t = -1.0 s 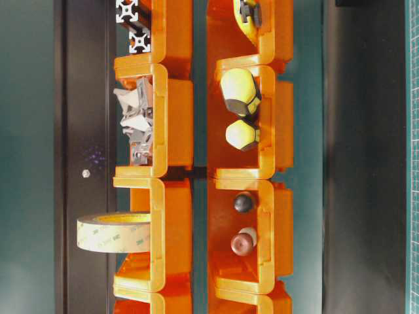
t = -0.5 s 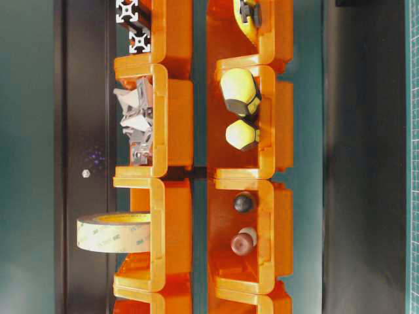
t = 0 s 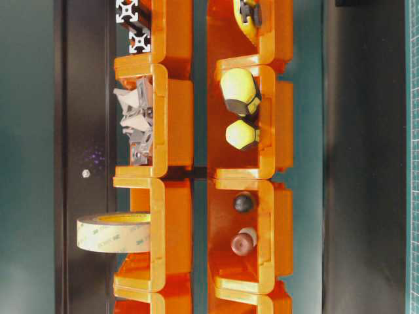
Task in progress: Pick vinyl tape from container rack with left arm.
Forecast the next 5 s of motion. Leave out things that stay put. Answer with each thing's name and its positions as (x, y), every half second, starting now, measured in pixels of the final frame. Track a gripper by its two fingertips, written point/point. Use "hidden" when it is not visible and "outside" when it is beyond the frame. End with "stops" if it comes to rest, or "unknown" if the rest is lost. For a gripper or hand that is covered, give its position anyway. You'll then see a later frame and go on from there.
red vinyl tape roll: (139, 312) (139, 312) (139, 312) (139, 312) (139, 312) (93, 313) hidden hidden (65, 207) (317, 229) (401, 240)
black two-finger gripper: outside outside outside outside outside outside outside outside outside (304, 233)/(326, 251) (400, 243)/(418, 260)

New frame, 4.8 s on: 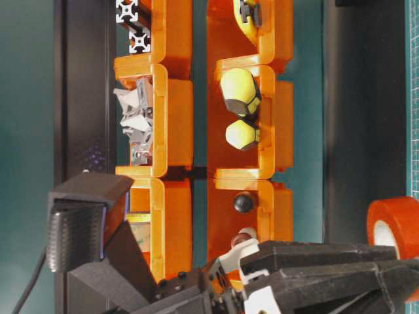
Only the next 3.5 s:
red vinyl tape roll: (401, 249) (402, 226) hidden hidden hidden hidden hidden hidden
black two-finger gripper: (399, 251)/(418, 268) (402, 229)/(418, 244) (394, 215)/(418, 244) (322, 239)/(347, 276) outside outside outside outside

